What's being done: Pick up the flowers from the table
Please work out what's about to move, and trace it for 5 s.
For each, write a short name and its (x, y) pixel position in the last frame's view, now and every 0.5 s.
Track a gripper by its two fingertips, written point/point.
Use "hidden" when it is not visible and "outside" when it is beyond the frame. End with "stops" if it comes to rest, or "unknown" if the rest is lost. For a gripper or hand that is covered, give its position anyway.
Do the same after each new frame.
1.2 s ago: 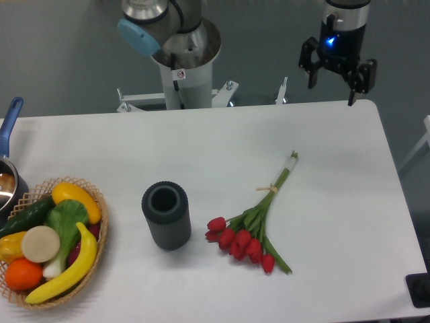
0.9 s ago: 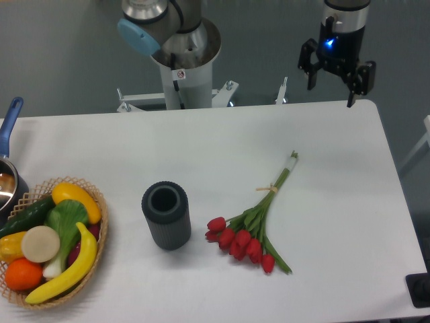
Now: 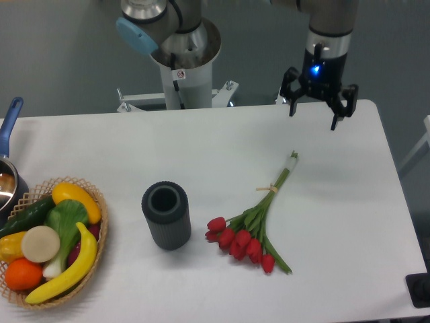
bunch of red tulips: (253, 221) (253, 221) (253, 221) (253, 221) (253, 221) (253, 221) (253, 221) (253, 220) (253, 220) (255, 218) (262, 212)
gripper: (333, 125)/(295, 114) (311, 160)/(275, 146) (300, 188)/(266, 172) (298, 208)/(266, 190) (285, 212)/(255, 194) (277, 212)/(248, 193) (271, 215)/(245, 198) (267, 213)/(250, 202) (264, 211)/(253, 204) (264, 210)/(255, 205) (276, 204)/(266, 199)

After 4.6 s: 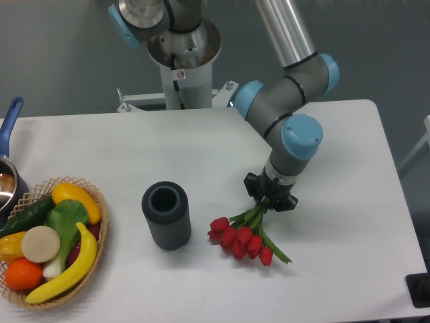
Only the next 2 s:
bunch of red tulips: (255, 218) (264, 210) (270, 201) (278, 188) (289, 180)
gripper: (265, 210)/(256, 205) (280, 202)/(270, 197) (280, 194)/(267, 189) (285, 189)/(270, 184) (295, 179)/(280, 175)

